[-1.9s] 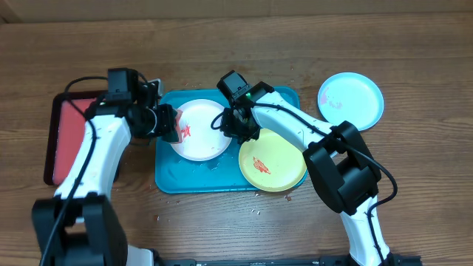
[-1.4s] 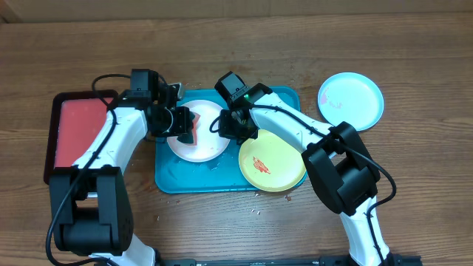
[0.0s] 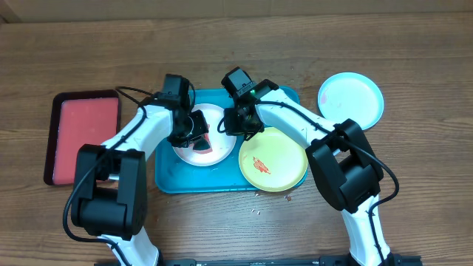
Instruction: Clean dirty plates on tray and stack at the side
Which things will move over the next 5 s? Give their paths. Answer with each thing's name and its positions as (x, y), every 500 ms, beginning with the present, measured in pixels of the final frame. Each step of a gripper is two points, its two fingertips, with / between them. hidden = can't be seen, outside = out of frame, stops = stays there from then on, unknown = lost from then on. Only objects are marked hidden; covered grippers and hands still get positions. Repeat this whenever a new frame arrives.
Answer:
white plate: (204, 135) (203, 135) (204, 135) (204, 135) (204, 135) (205, 135) (205, 135) (205, 133) (207, 125) (217, 117) (227, 108)
green and pink sponge: (201, 139) (189, 138) (189, 138) (191, 137) (203, 135) (200, 136) (178, 132) (148, 131) (110, 147) (104, 149) (98, 152)
robot's left gripper: (200, 135)/(200, 135) (177, 139)/(177, 139) (210, 129)/(210, 129) (186, 134)/(186, 134) (202, 125)/(203, 125) (198, 134)/(199, 134) (179, 134)/(179, 134) (135, 125)/(136, 125) (95, 148)/(95, 148) (90, 153)/(90, 152) (90, 153)/(90, 152)
robot's right gripper: (238, 132)/(238, 132) (237, 133)/(238, 133) (237, 133)/(238, 133) (238, 133)/(238, 133) (238, 133)/(238, 133) (239, 133)/(239, 133) (239, 133)/(239, 133) (238, 133)/(238, 133) (238, 110)/(238, 110) (242, 98)/(242, 98) (244, 93)/(244, 93)

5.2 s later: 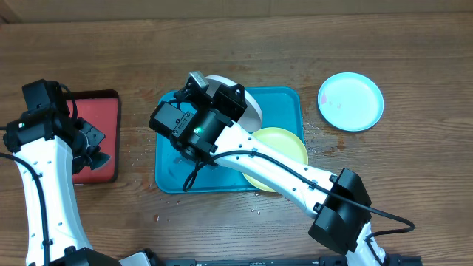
white plate: (231, 104) (226, 107) (291, 85) (338, 91) (351, 100) stops
yellow plate: (273, 160) (273, 160) (273, 160) (273, 160) (273, 160) (273, 160) (273, 160) (273, 160) (273, 160) (238, 137) (236, 137)
robot's left gripper: (90, 153)/(90, 152) (91, 154)/(91, 153) (91, 153)/(91, 152) (91, 152)/(92, 152) (92, 151)/(92, 151) (91, 150)/(91, 150) (93, 149)/(93, 149) (93, 148)/(93, 148) (93, 148)/(93, 148) (93, 148)/(93, 148) (99, 142)/(99, 142)
robot's right gripper: (243, 92)/(243, 92) (231, 105)/(231, 105) (322, 83)/(322, 83) (382, 106)/(382, 106) (363, 105)/(380, 115) (292, 118)/(312, 116) (270, 138)/(290, 122) (271, 139)/(285, 123) (274, 138)/(281, 131) (266, 129)/(269, 128) (270, 137)/(276, 137)

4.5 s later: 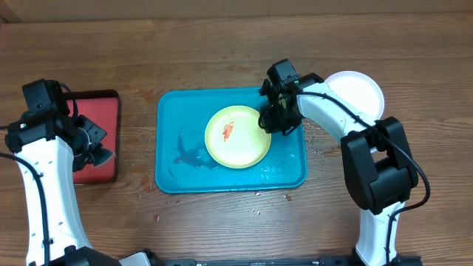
yellow plate: (238, 137) (236, 137) (238, 137) (238, 137) (238, 137) (237, 136) (231, 136) (223, 141) (219, 143) stops
green and pink sponge: (99, 151) (103, 147) (117, 140) (117, 140) (118, 140) (140, 133) (173, 133) (201, 132) (207, 136) (200, 143) (196, 143)
robot's left gripper: (93, 148)/(93, 148) (99, 142)/(99, 142) (114, 135)/(114, 135) (115, 134)/(115, 134) (115, 134)/(116, 134) (138, 127)/(138, 127) (174, 129)/(174, 129) (205, 124)/(206, 124) (222, 138)/(222, 138) (196, 140)/(196, 140) (225, 132)/(225, 132)
robot's right gripper: (266, 129)/(269, 128) (270, 137)/(276, 137) (266, 143)/(277, 145) (247, 142)/(277, 152) (262, 150)/(269, 152) (269, 145)/(270, 145) (263, 138)/(263, 138) (257, 138)/(257, 138) (252, 140)/(252, 140) stops

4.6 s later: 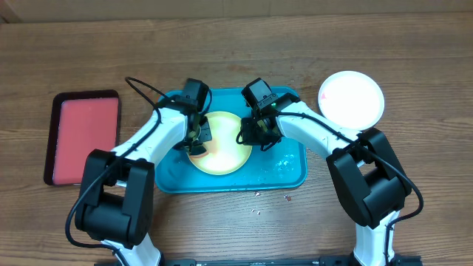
yellow plate: (219, 143) (216, 143) (214, 143) (213, 144) (215, 145) (215, 145) (219, 142) (235, 129) (240, 116) (245, 103) (277, 94)
green and pink sponge: (198, 144) (195, 142) (192, 141) (165, 136) (101, 127) (94, 148) stops
robot's left gripper: (195, 138)/(195, 138) (227, 134)/(227, 134) (193, 132)/(193, 132) (164, 119)/(164, 118) (88, 127)/(89, 127) (85, 149)/(89, 144) (77, 139)/(82, 133) (62, 138)/(87, 106) stops
robot's right gripper: (252, 140)/(252, 140) (252, 140)/(253, 140) (252, 141)/(252, 141) (249, 142)/(249, 142) (250, 143)/(250, 143) (250, 143)/(250, 143) (252, 143)/(252, 143) (269, 120)/(269, 120) (271, 97)/(271, 97) (258, 88)/(258, 88) (272, 96)/(272, 96)

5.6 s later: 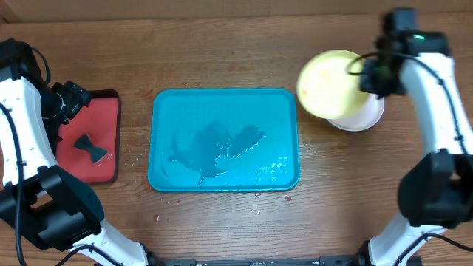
yellow plate: (335, 84) (354, 98) (351, 100) stops
robot's right gripper: (369, 90)/(369, 90) (388, 102)/(393, 105) (378, 106)/(395, 117) (378, 133)/(419, 153) (370, 170)/(413, 191) (351, 168)/(395, 173) (337, 170)/(379, 161) (330, 156)/(368, 147) (328, 154)/(365, 147) stops

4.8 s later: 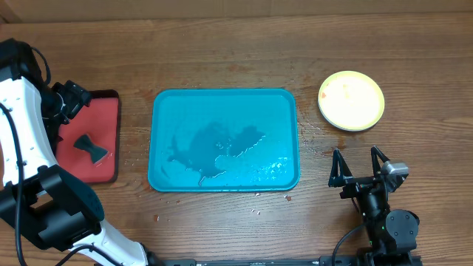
robot's left gripper: (63, 137)/(88, 106) (63, 137)/(88, 106) (62, 141)/(88, 109) (69, 125)/(109, 101) (88, 159)/(137, 150) (105, 151)/(151, 148) (110, 151)/(154, 148) (114, 159)/(155, 155) stops

